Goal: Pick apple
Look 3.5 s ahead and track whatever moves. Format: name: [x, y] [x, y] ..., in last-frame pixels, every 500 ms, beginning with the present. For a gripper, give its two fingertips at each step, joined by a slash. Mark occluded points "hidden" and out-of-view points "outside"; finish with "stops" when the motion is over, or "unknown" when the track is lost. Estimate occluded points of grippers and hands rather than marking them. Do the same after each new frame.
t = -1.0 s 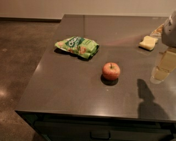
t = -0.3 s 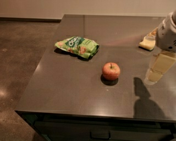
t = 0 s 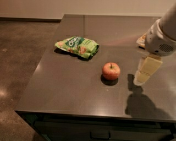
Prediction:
red apple: [111, 72] [111, 72] [111, 72] [111, 72] [111, 71] [111, 69] [112, 63] [115, 53]
robot gripper: [137, 83]/[138, 42] [124, 84]/[129, 47] [116, 86]/[122, 51] [111, 89]/[117, 54] [108, 85]/[112, 59] [107, 79]/[109, 62] [108, 73]/[110, 56] [110, 62]/[113, 44]

